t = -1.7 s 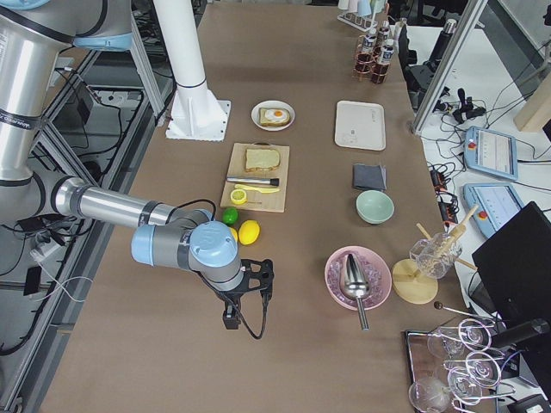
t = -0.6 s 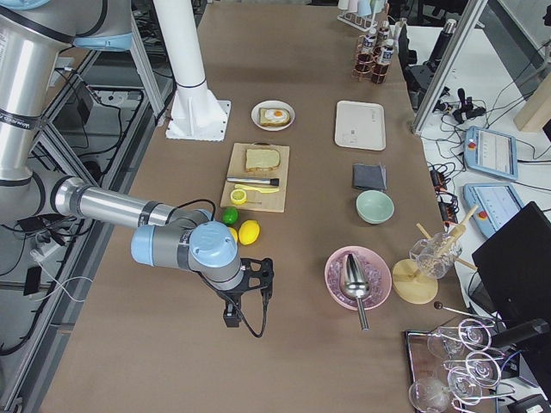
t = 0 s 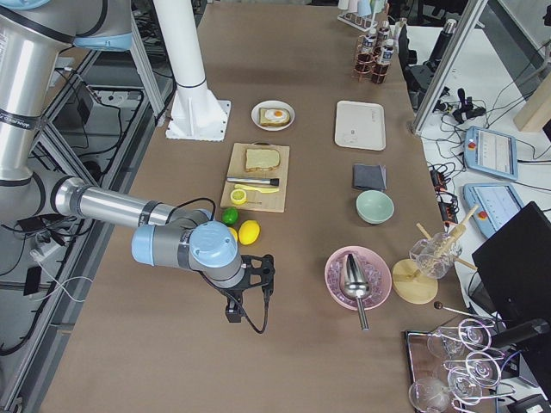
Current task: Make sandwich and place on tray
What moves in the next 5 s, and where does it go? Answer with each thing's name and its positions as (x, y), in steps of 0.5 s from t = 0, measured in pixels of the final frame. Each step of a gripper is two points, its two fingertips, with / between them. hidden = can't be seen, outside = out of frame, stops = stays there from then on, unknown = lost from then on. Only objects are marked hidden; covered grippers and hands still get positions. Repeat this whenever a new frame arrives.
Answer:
robot's right gripper: (242, 281)/(240, 314) (242, 277)/(241, 310) (242, 274)/(241, 306) (244, 270)/(243, 303) (248, 264)/(249, 296) (258, 243)/(260, 273) (273, 204)/(274, 229) (281, 175)/(280, 198) (271, 153)/(270, 173) (261, 148)/(260, 164) (260, 153)/(259, 167)

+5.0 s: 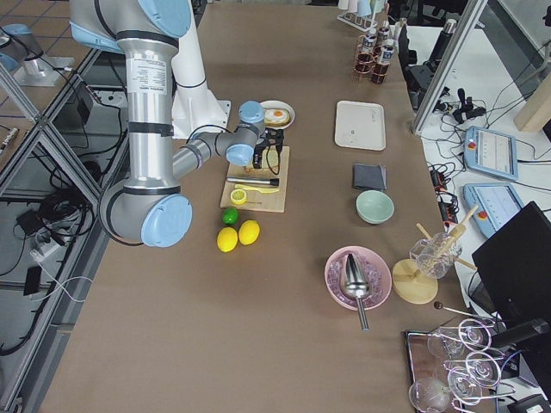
plain bread slice: (263, 159) (263, 159) (263, 159) (266, 147) (269, 132) (271, 116) (269, 107) (270, 108) stops
robot's right gripper: (260, 153)/(259, 167) (262, 158)/(261, 172) (262, 162)/(261, 170) (263, 159)/(263, 160) (271, 136)/(271, 137) (271, 117)/(271, 118) (266, 106)/(266, 107) (268, 108)/(268, 109) (271, 109)/(271, 110) stops

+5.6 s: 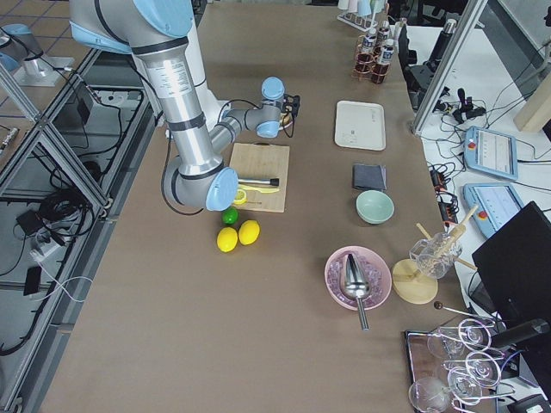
robot's left gripper: outside outside (290, 1)/(288, 5) (291, 17)/(288, 20) (291, 42)/(289, 46) (286, 58)/(285, 63) (278, 73)/(277, 79) (269, 89)/(268, 96) (269, 95)/(267, 100) (269, 98)/(268, 102) (269, 100)/(269, 103)
robot's right gripper: (277, 106)/(274, 124) (296, 120)/(292, 138) (303, 141)/(303, 162) (296, 177)/(297, 199) (289, 206)/(291, 230) (282, 229)/(285, 255) (275, 244)/(279, 270) (275, 248)/(279, 275) stops

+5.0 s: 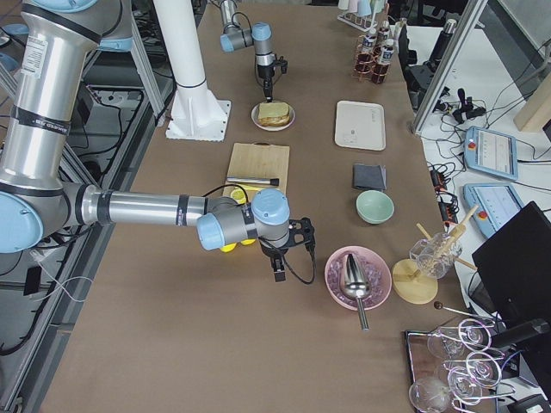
plain bread slice: (274, 110) (276, 110) (278, 111) (280, 111) (288, 109) (312, 108) (341, 108) (352, 112) (360, 117) stops
round white plate: (273, 115) (275, 115) (277, 115) (279, 115) (287, 115) (311, 113) (340, 112) (351, 117) (359, 121) stops
bread slice with fried egg: (274, 116) (276, 116) (278, 117) (280, 117) (288, 115) (312, 114) (341, 114) (352, 118) (360, 122) stops
robot's left gripper: (270, 100)/(269, 103) (271, 102)/(270, 105) (275, 102)/(275, 102) (278, 101)/(278, 102) (283, 103)/(283, 103) (307, 99)/(308, 100) (335, 99)/(336, 99) (346, 104)/(346, 104) (353, 107)/(353, 107) (357, 107)/(357, 107) (354, 101)/(357, 106)
robot's right gripper: (275, 248)/(279, 276) (275, 248)/(279, 275) (275, 247)/(279, 275) (275, 246)/(280, 273) (276, 245)/(281, 273) (276, 243)/(281, 271) (276, 240)/(281, 268) (276, 237)/(281, 265) (275, 233)/(281, 261) stops

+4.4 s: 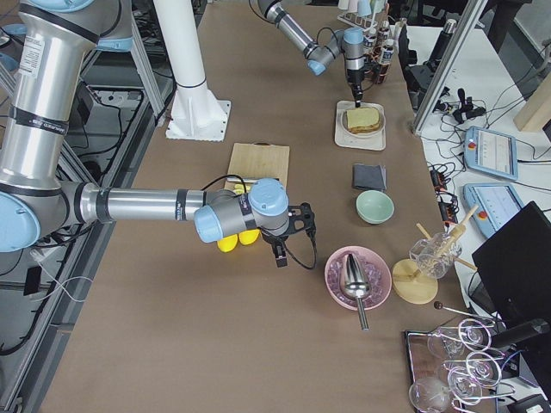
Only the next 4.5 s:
robot's left gripper: (356, 107)/(356, 107) (356, 104)/(358, 107) (335, 80)/(339, 86) (312, 36)/(311, 44) outside/(300, 3) outside outside stops
robot's right gripper: (276, 233)/(281, 260) (276, 232)/(282, 259) (278, 231)/(283, 259) (279, 235)/(284, 262) (281, 242)/(286, 269) (275, 257)/(280, 287) (270, 264)/(274, 294) (270, 270)/(274, 300) stops

